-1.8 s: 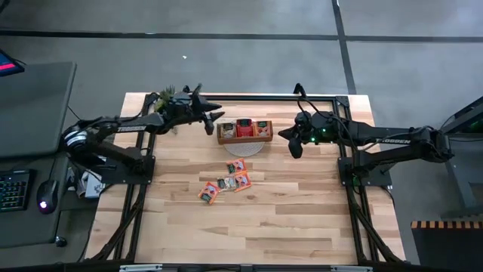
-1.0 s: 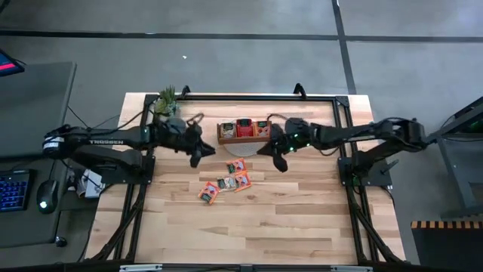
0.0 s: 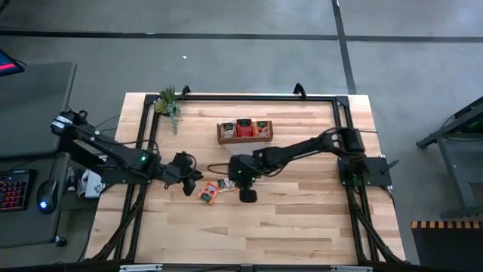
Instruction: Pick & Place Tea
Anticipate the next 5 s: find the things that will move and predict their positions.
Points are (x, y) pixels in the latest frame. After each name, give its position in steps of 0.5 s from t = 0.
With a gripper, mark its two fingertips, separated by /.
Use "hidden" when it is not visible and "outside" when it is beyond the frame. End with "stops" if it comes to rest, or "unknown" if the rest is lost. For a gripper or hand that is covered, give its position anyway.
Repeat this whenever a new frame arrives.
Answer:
gray tea packet: (226, 184) (226, 184) (226, 184) (226, 184) (226, 181) (225, 178) (224, 176) stops
robot's left gripper: (202, 174)/(204, 177) (203, 175)/(204, 177) (203, 174)/(205, 176) (203, 174)/(205, 176) (206, 173)/(208, 175) (208, 176)/(210, 177) (210, 175)/(214, 176) (209, 176)/(217, 176) (211, 176)/(218, 175) (211, 175)/(218, 175) (211, 174)/(212, 174)
robot's right gripper: (236, 185)/(236, 185) (233, 181)/(233, 181) (232, 180)/(232, 180) (235, 184)/(235, 184) (236, 178)/(236, 178) (234, 173)/(234, 173) (233, 174)/(233, 174) (232, 174)/(232, 174) (229, 173)/(229, 173) stops

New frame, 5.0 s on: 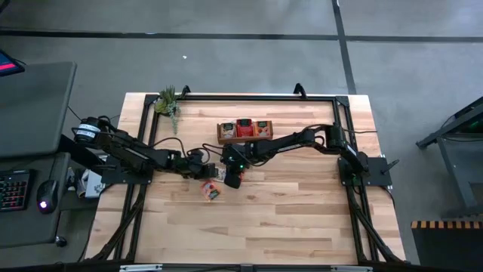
gray tea packet: (222, 175) (222, 174) (223, 174) (224, 164) (224, 141) (218, 122) (227, 126) (229, 129) stops
robot's left gripper: (211, 174)/(212, 174) (212, 173)/(212, 173) (214, 173)/(214, 173) (217, 167)/(217, 167) (217, 145)/(217, 145) (210, 122)/(210, 122) (222, 123)/(222, 123) (223, 125)/(223, 125) (223, 126)/(223, 126) (224, 127)/(224, 127) (222, 125)/(223, 130)
robot's right gripper: (226, 174)/(226, 174) (226, 177)/(226, 177) (229, 167)/(229, 167) (241, 157)/(241, 157) (259, 153)/(259, 153) (270, 161)/(270, 161) (281, 158)/(281, 158) (289, 152)/(289, 152) stops

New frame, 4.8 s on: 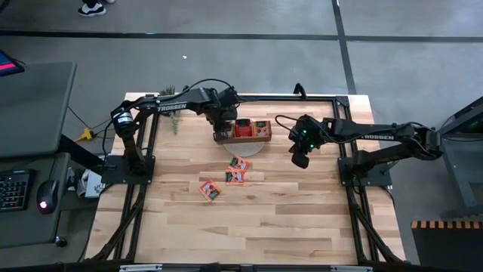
orange tea packet: (210, 190) (210, 190) (210, 190) (210, 190) (210, 190) (210, 190) (210, 190) (210, 190) (212, 192) (219, 195) (221, 196)
robot's left gripper: (224, 125)/(225, 127) (224, 115)/(226, 122) (220, 102)/(223, 109) (214, 117)/(214, 117) (205, 153)/(205, 153) (200, 179)/(200, 179) (201, 184)/(201, 184) (202, 188)/(202, 188) (205, 188)/(205, 188) (210, 192)/(210, 192) (212, 192)/(212, 192)
robot's right gripper: (288, 151)/(288, 151) (288, 151)/(288, 151) (288, 151)/(288, 151) (285, 150)/(285, 150) (280, 154)/(280, 153) (269, 157)/(269, 157) (256, 176)/(256, 176) (235, 192)/(235, 192) (234, 188)/(234, 188) (233, 184)/(233, 184) (234, 197)/(237, 195)

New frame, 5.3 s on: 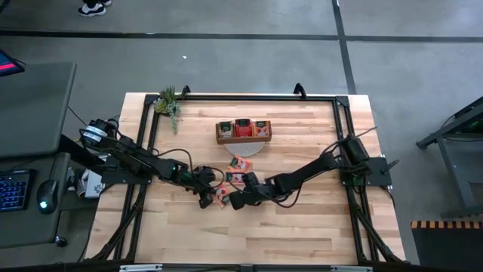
orange tea packet: (222, 196) (222, 196) (223, 196) (223, 196) (223, 196) (223, 197) (223, 197) (226, 197) (236, 191) (252, 177) (264, 163)
robot's left gripper: (213, 192)/(213, 192) (215, 192)/(215, 192) (215, 192)/(215, 192) (216, 192)/(216, 192) (216, 192)/(216, 192) (216, 192)/(216, 192) (216, 192)/(216, 192) (216, 192)/(216, 192) (216, 192)/(216, 192) (217, 194)/(217, 195) (233, 186)/(233, 186)
robot's right gripper: (230, 199)/(237, 197) (228, 195)/(235, 193) (228, 195)/(233, 193) (229, 195)/(234, 194) (226, 199)/(230, 198) (227, 206)/(232, 204) (229, 206)/(232, 205) (231, 205)/(231, 205) (243, 198)/(243, 198) (257, 182)/(257, 182) (278, 165)/(278, 165)

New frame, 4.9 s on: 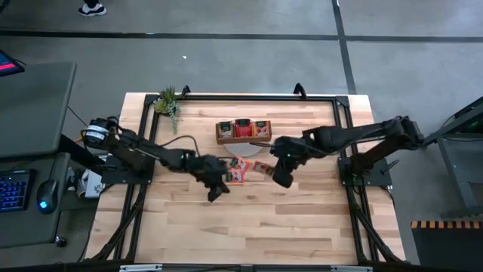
orange tea packet: (263, 168) (266, 150) (249, 142) (244, 136) (243, 136) (244, 136) (244, 137) (247, 137) (248, 135) stops
robot's left gripper: (229, 193)/(229, 193) (238, 161)/(238, 161) (231, 131)/(231, 131) (236, 124)/(238, 129) (242, 116)/(244, 127) (246, 123)/(248, 134) (245, 124)/(245, 136) (239, 118)/(240, 131) (243, 118)/(245, 131) (247, 132)/(246, 143) (246, 121)/(245, 134)
robot's right gripper: (273, 171)/(273, 171) (279, 148)/(279, 148) (259, 137)/(259, 137) (260, 131)/(260, 131) (254, 130)/(254, 130) (256, 131)/(256, 131) (258, 133)/(258, 133) (259, 134)/(259, 134) (261, 132)/(261, 132) stops

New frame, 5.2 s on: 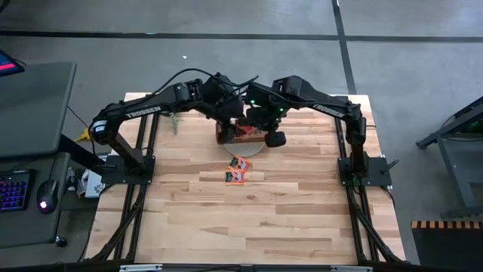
orange tea packet: (250, 131) (251, 133) (253, 133) (254, 132) (252, 130) hidden hidden (254, 120) (258, 120) stops
robot's left gripper: (246, 121)/(246, 133) (252, 123)/(250, 135) (249, 125)/(247, 137) (254, 130)/(253, 142) (253, 124)/(254, 135) (252, 122)/(253, 125) (251, 122)/(251, 122) (252, 120)/(252, 120) (259, 122)/(259, 122) (260, 122)/(260, 122) (262, 126)/(262, 126)
robot's right gripper: (262, 129)/(262, 129) (261, 132)/(261, 132) (260, 130)/(260, 130) (258, 129)/(258, 129) (257, 129)/(257, 129) (255, 129)/(255, 129) (256, 123)/(256, 122) (281, 98)/(281, 93) (303, 93)/(303, 88) stops

